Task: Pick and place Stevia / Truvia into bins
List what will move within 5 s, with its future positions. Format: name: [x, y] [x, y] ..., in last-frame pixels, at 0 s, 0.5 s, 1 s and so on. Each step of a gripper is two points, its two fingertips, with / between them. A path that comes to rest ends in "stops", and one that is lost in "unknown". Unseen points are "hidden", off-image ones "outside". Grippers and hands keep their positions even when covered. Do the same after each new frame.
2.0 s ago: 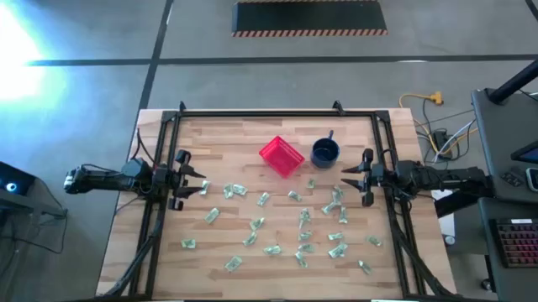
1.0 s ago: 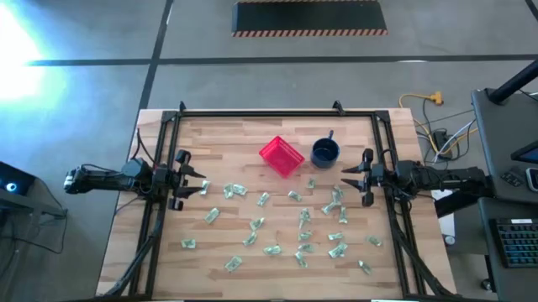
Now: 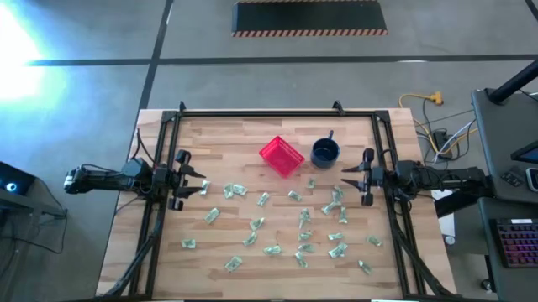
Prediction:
robot's left gripper: [210, 180]/[208, 189] [210, 180]/[208, 189] [207, 172]/[206, 181] [163, 148]/[159, 157] [182, 142]/[179, 149] [204, 150]/[203, 156] [213, 144]/[213, 151] [240, 164]/[241, 171] [239, 177]/[240, 185] [243, 186]/[243, 194] [241, 188]/[241, 196]
robot's right gripper: [341, 179]/[341, 172] [342, 176]/[342, 171] [346, 167]/[344, 165] [352, 159]/[350, 156] [358, 158]/[356, 153] [369, 150]/[367, 145] [350, 149]/[349, 143] [336, 162]/[336, 155] [334, 169]/[334, 162] [331, 170]/[331, 164] [330, 171]/[330, 165]

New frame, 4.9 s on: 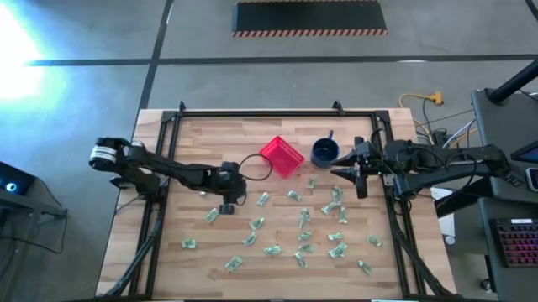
green and white sweetener packet: hidden hidden hidden [270, 165] hidden [281, 161] stops
robot's left gripper: [242, 188]/[241, 195] [241, 186]/[241, 193] [242, 191]/[242, 192] [270, 163]/[270, 163] [279, 152]/[280, 153] [272, 148]/[274, 155] [259, 152]/[261, 159] [260, 157]/[262, 164] stops
robot's right gripper: [330, 171]/[331, 165] [330, 172]/[330, 166] [330, 172]/[330, 166] [328, 172]/[328, 167] [326, 174]/[326, 168] [328, 183]/[329, 177] [341, 187]/[343, 181] [339, 194]/[342, 190] stops

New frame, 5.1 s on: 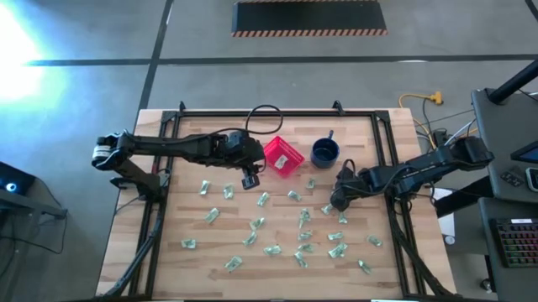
green and white sweetener packet: hidden hidden [314, 179] [296, 162] [282, 156] [284, 161] stops
green and white sweetener packet: [228, 191] [228, 191] [228, 191] [228, 191] [228, 191] [228, 191] [228, 191] [228, 191] [228, 191] [231, 189] [242, 180]
robot's left gripper: [260, 157]/[262, 164] [260, 157]/[262, 164] [259, 157]/[261, 165] [256, 159]/[258, 167] [243, 161]/[246, 169] [233, 168]/[235, 176] [225, 184]/[227, 191] [225, 186]/[227, 193] [226, 183]/[228, 189] [229, 187]/[230, 190] [251, 177]/[251, 177]
robot's right gripper: [341, 194]/[345, 190] [335, 191]/[335, 190] [317, 183]/[317, 183] [297, 161]/[297, 161] [289, 154]/[289, 153] [282, 159]/[284, 153] [296, 173]/[296, 166] [314, 187]/[313, 180] [321, 191]/[320, 185] stops

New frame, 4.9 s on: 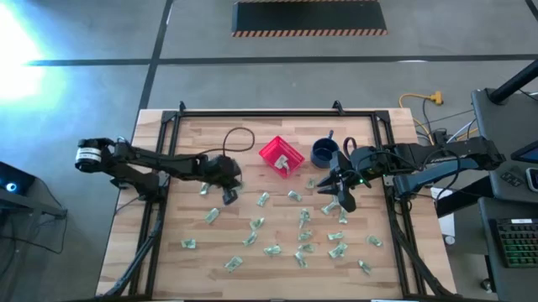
green and white sweetener packet: [239, 185] [255, 160] [271, 151] [278, 156] stops
green and white sweetener packet: [335, 199] [335, 199] [335, 199] [335, 199] [335, 199] hidden hidden hidden hidden [301, 178] [293, 152]
robot's left gripper: [242, 183]/[242, 183] [259, 150]/[259, 150] [274, 149]/[274, 149] [277, 147]/[279, 151] [272, 147]/[275, 154] [260, 141]/[263, 148] [259, 141]/[262, 148] [258, 142]/[261, 149] [258, 142]/[261, 149] [258, 143]/[261, 150] [256, 162]/[258, 168]
robot's right gripper: [318, 191]/[318, 187] [318, 189]/[318, 185] [318, 188]/[318, 185] [321, 188]/[321, 185] [341, 199]/[342, 195] [339, 198]/[346, 195] [331, 200]/[339, 197] [333, 201]/[340, 198] [329, 199]/[329, 199] [302, 187]/[302, 187] [293, 150]/[293, 150]

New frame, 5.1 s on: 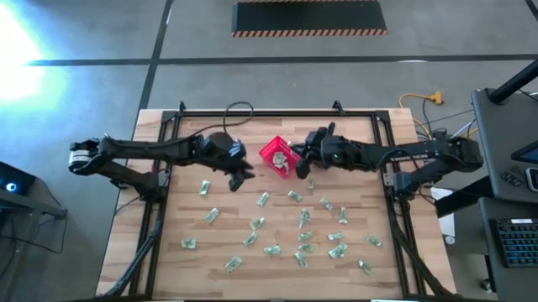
green and white sweetener packet: [291, 146] [279, 155] [274, 159] [273, 159] [273, 159] [273, 159] [273, 159] [273, 159] [273, 159] [273, 159] hidden
green and white sweetener packet: [204, 187] [204, 187] hidden hidden hidden hidden hidden hidden hidden [268, 167] [273, 164]
robot's left gripper: [252, 170]/[254, 176] [231, 195]/[233, 202] [206, 195]/[208, 202] [195, 185]/[201, 189] [201, 189]/[207, 193] [201, 186]/[208, 189] [201, 187]/[207, 190] [208, 189]/[208, 189] [248, 183]/[249, 184] [263, 170]/[263, 170] [283, 159]/[284, 159]
robot's right gripper: [291, 147]/[291, 147] [280, 154]/[281, 153] [278, 150]/[281, 144] [290, 149]/[292, 143] [298, 149]/[301, 143] [299, 160]/[301, 153] [300, 164]/[301, 157] [300, 165]/[301, 159] [303, 177]/[304, 172] [332, 199]/[333, 196] [344, 214]/[346, 211]

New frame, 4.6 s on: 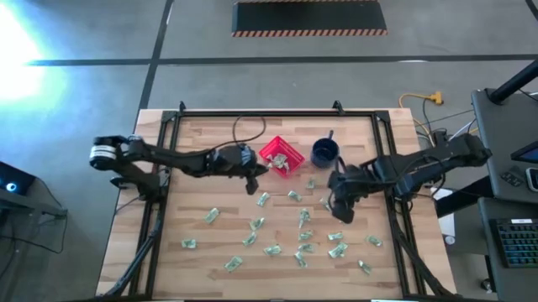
green and white sweetener packet: [268, 167] [274, 163] [280, 159] stops
green and white sweetener packet: [326, 203] [326, 203] [326, 203] [326, 203] [326, 203] [326, 203] [325, 203] [317, 204] [301, 191] [291, 162] [286, 151]
robot's left gripper: [269, 168]/[269, 169] [282, 158]/[282, 159] [279, 153]/[281, 160] [264, 145]/[266, 153] [249, 138]/[251, 145] [243, 144]/[245, 151] [245, 145]/[247, 152] [247, 147]/[249, 154] [239, 160]/[241, 167] [234, 182]/[236, 189] [237, 191]/[239, 197]
robot's right gripper: [335, 203]/[336, 199] [346, 215]/[348, 212] [342, 209]/[344, 206] [333, 214]/[338, 209] [327, 206]/[334, 200] [328, 210]/[335, 203] [329, 209]/[334, 204] [320, 209]/[320, 209] [298, 197]/[298, 197] [294, 155]/[294, 155] [289, 151]/[289, 151]

